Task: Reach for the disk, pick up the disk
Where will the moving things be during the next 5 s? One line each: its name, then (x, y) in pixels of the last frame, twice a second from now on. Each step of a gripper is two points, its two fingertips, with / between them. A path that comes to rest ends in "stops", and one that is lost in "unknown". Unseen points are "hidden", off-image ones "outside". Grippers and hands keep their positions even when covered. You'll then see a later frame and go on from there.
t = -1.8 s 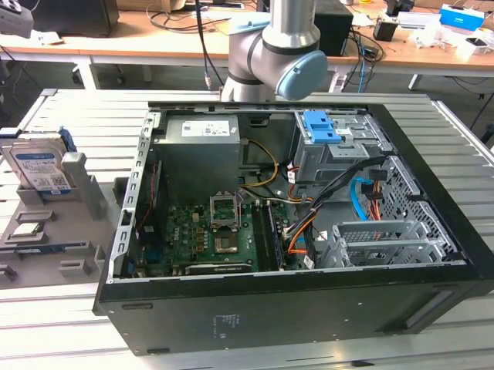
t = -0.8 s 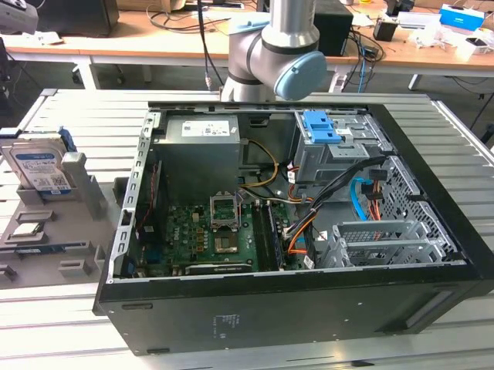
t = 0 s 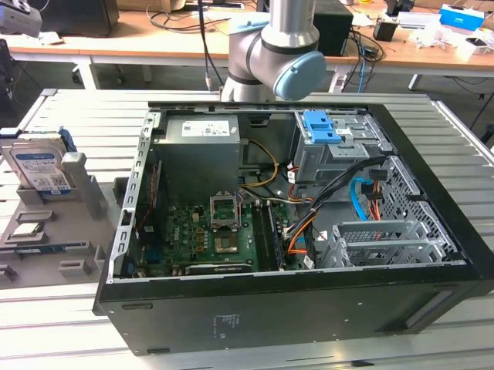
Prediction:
black two-finger gripper: (0, 133)/(10, 116) (2, 139)/(16, 121) (5, 145)/(21, 127) (9, 151)/(25, 133) (13, 156)/(29, 139) (16, 158)/(28, 143) (18, 160)/(28, 146) (21, 161)/(27, 150) stops

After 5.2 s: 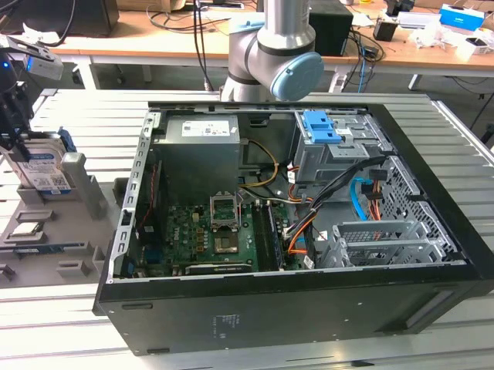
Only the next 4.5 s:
hard disk drive in blue caddy: (40, 165) (40, 164) (39, 161) (38, 157) (36, 153) (35, 149) (34, 144) (33, 140) (31, 136) (30, 131)
black two-finger gripper: (22, 162)/(27, 152) (21, 161)/(26, 151) (19, 158)/(25, 148) (17, 154)/(23, 143) (15, 149)/(21, 139) (12, 144)/(19, 134) (9, 139)/(16, 129) (6, 135)/(13, 125) (4, 131)/(11, 121) (2, 125)/(9, 115)

